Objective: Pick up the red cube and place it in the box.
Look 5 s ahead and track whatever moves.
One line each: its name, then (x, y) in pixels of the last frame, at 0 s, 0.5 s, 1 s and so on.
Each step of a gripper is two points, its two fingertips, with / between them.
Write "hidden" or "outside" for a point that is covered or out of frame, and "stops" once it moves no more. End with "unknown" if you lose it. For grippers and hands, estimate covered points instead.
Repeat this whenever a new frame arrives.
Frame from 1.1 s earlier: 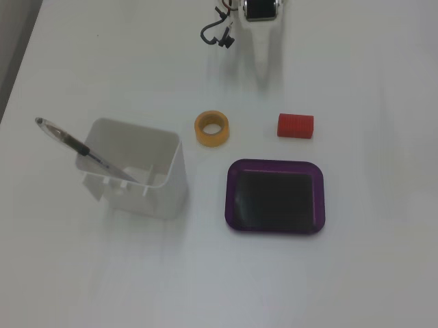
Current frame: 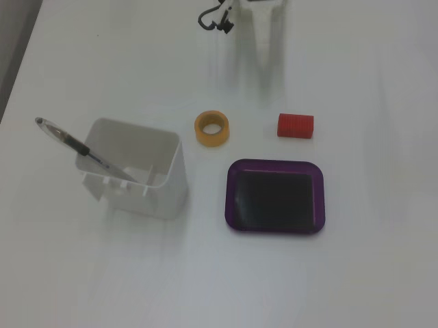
red ribbed block: (296, 126) (296, 126) (296, 126) (296, 126) (296, 124) (295, 120) (295, 116) (279, 120) (257, 165) (259, 178) (258, 186)
gripper: (263, 58)/(263, 58) (276, 69)/(278, 77) (302, 100)/(305, 115) (296, 102)/(300, 121) (290, 107)/(293, 125) (287, 110)/(289, 128) (291, 111)/(291, 116) (268, 124)/(268, 129) (254, 164)/(254, 169) (254, 174)/(254, 179) (254, 177)/(254, 187)

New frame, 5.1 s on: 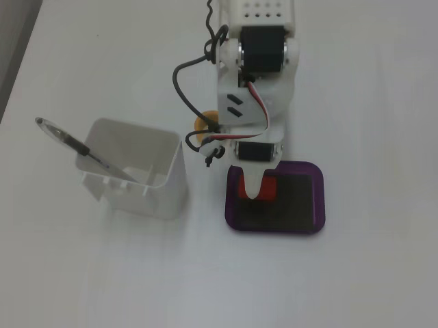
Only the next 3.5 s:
gripper: (254, 176)/(254, 188) (257, 100)/(256, 109) (256, 17)/(257, 24) (254, 43)/(255, 47) (253, 65)/(254, 68) (254, 71)/(253, 75) (254, 71)/(254, 71) (254, 71)/(254, 72)

